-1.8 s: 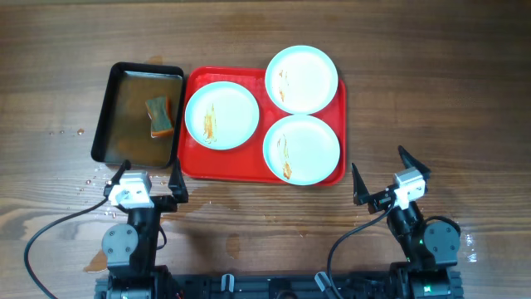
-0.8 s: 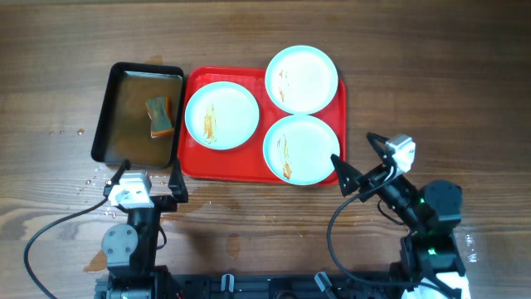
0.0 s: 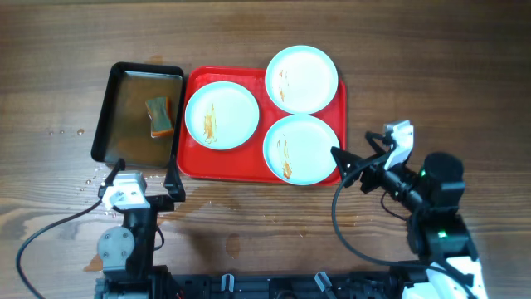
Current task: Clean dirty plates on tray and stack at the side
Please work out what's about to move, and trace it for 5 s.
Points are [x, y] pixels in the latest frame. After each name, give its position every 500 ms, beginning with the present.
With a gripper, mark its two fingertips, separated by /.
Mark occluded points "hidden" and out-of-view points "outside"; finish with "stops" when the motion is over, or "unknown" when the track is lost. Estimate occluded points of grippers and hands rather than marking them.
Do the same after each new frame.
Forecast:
green and orange sponge: [159, 116] [159, 116] [159, 116] [159, 116] [159, 116] [159, 116] [159, 116] [159, 116] [160, 116] [160, 115] [152, 106]
robot's left gripper: [124, 159]/[170, 157] [105, 165]/[156, 161] [103, 149]/[154, 141] [120, 134]/[166, 125] [127, 130]/[169, 115] [118, 123]/[156, 103] [126, 120]/[160, 102] [140, 116]/[161, 107] [156, 118]/[168, 114] [161, 113]/[161, 113] [147, 96]/[147, 96]
robot's right gripper: [334, 148]/[366, 134] [336, 102]/[371, 93] [284, 88]/[317, 77] [247, 84]/[280, 75] [244, 100]/[265, 99] [253, 111]/[265, 112] [255, 111]/[255, 111] stops

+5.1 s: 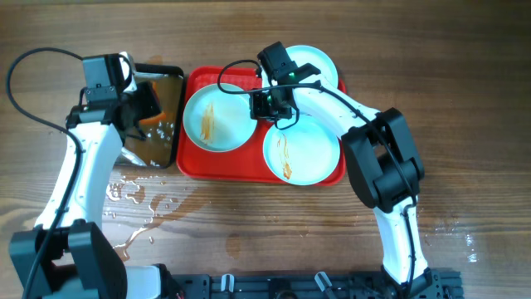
green and orange sponge: [149, 103] [182, 112] [205, 123] [225, 119] [209, 129] [217, 138] [220, 136] [221, 132] [214, 127] stops
light blue plate: [220, 117] [219, 118] [220, 121] [220, 121] [217, 130] [222, 132] [221, 128] [219, 122] [218, 115] [218, 111] [219, 111]
robot's left gripper: [148, 98]/[148, 98] [174, 98]/[174, 98] [205, 121]/[205, 121] [221, 112]/[221, 112] [200, 129]/[200, 129] [222, 138]/[222, 138] [218, 141]/[218, 141] [211, 120]/[211, 120] [203, 123]/[203, 123] [198, 136]/[198, 136] [204, 120]/[205, 120]
robot's right gripper: [254, 115]/[255, 115] [252, 116]/[252, 116] [254, 117]/[254, 117] [254, 116]/[254, 116] [250, 118]/[251, 118] [253, 116]/[254, 116] [251, 117]/[251, 117] [252, 109]/[253, 109] [253, 106]/[253, 106] stops

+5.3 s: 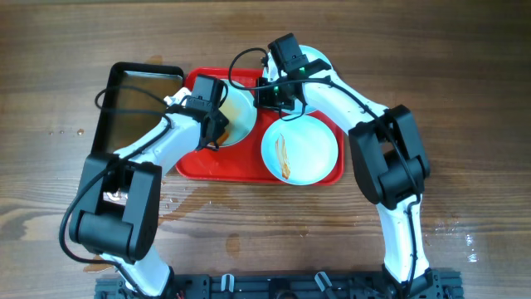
green and orange sponge: [217, 130] [223, 128] [220, 126] [208, 125] [183, 123] [158, 121] [150, 122] stops
light blue plate: [220, 113] [220, 110] [218, 110] [220, 111] [224, 111] [227, 110] [243, 70] [237, 66] [242, 71] [306, 86] [395, 101]
robot's left gripper: [211, 128]/[211, 128] [213, 120]/[213, 120] [218, 119]/[218, 119] [199, 119]/[199, 119] [161, 112]/[161, 112] [154, 113]/[154, 113] [145, 114]/[145, 114] stops
robot's right gripper: [255, 104]/[255, 104] [254, 105]/[254, 105] [248, 106]/[254, 106] [246, 106]/[258, 108] [246, 109]/[249, 109] [264, 103]/[264, 103] [279, 68]/[280, 68] [272, 67]/[273, 67] [262, 71]/[262, 71] [370, 61]/[371, 61] [428, 134]/[428, 134]

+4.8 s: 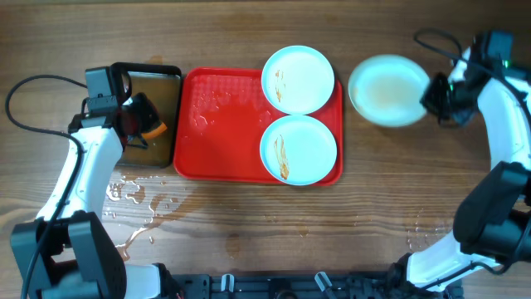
green and orange sponge: [151, 122] [151, 122] [152, 123] [152, 124] [152, 125] [164, 126] [194, 127] [211, 140] [220, 137] [214, 134] [208, 132]
light blue plate: [389, 91] [403, 117] stops
light blue plate: [298, 149] [298, 149] [298, 149] [286, 146] [255, 136] [236, 131] [232, 133] [230, 140] [228, 132] [218, 130] [216, 131]
robot's left gripper: [146, 114]/[146, 114] [146, 114]/[146, 114] [147, 116]/[147, 116] [147, 116]/[147, 116] [147, 116]/[147, 116] [150, 119]/[150, 119] [205, 107]/[205, 107] [212, 139]/[212, 139] [225, 134]/[225, 134] [199, 133]/[199, 133] [195, 126]/[195, 126]
robot's right gripper: [425, 107]/[425, 107] [427, 130]/[439, 142] [352, 120]/[370, 126] [327, 145]/[338, 146] [307, 137]/[307, 137] [272, 134]/[272, 134] [266, 136]/[266, 136] [265, 136]/[265, 136] [264, 135]/[265, 135] [260, 135]/[260, 135] [251, 126]/[256, 127]

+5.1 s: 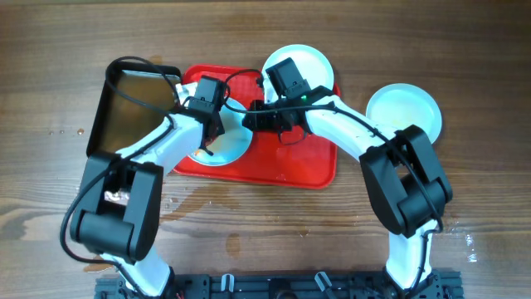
green and orange sponge: [208, 131] [196, 122] [203, 130] [222, 132] [234, 124] [233, 120] [229, 121] [229, 122] [230, 122] [221, 129] [226, 125]
light blue plate: [217, 131] [217, 131] [226, 127] [234, 125] [236, 121] [236, 121] [234, 123] [233, 124] [231, 127] [231, 131] [230, 126]
robot's left gripper: [198, 126]/[198, 126] [186, 112]/[186, 112] [200, 123]/[200, 123] [213, 127]/[213, 127] [232, 114]/[232, 114] [229, 117]/[229, 117] [234, 110]/[234, 110] [227, 131]/[227, 131] [228, 114]/[228, 114] [222, 130]/[223, 130] [219, 118]/[219, 118]
robot's right gripper: [244, 123]/[255, 124] [249, 130]/[252, 131] [262, 133]/[262, 133] [267, 129]/[267, 129] [269, 127]/[269, 127] [268, 128]/[268, 128] stops

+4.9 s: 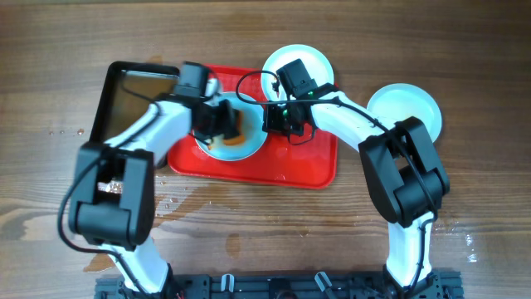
green and orange sponge: [232, 127] [199, 115] [172, 106] [172, 108] [171, 110] [188, 116] [210, 122] [232, 128] [234, 130] [231, 130] [229, 130]
light blue plate: [231, 126] [227, 126] [229, 122] [249, 102] [270, 82] [267, 87] [258, 97] [249, 108] [244, 111] [240, 112] [237, 113]
light blue plate: [298, 78] [298, 78] [298, 78] [298, 78] [298, 78] [298, 78] [298, 78] [298, 78] [300, 81] [303, 85] [304, 87]
robot's left gripper: [234, 124]/[234, 124] [181, 89]/[181, 89] [170, 101]/[170, 100] [170, 104]/[170, 104] [170, 104]/[170, 104] [193, 102]/[193, 102] [220, 116]/[220, 116] [234, 123]/[234, 123] [217, 112]/[217, 112] [215, 124]/[215, 124] [217, 127]/[218, 127]
robot's right gripper: [264, 128]/[265, 129] [258, 125]/[267, 127] [261, 131]/[262, 131] [306, 96]/[306, 96] [318, 87]/[318, 87] [287, 103]/[288, 103] [282, 110]/[282, 110] [282, 111]/[282, 111] [276, 113]/[276, 113] [263, 116]/[269, 117] [258, 114]/[273, 116]

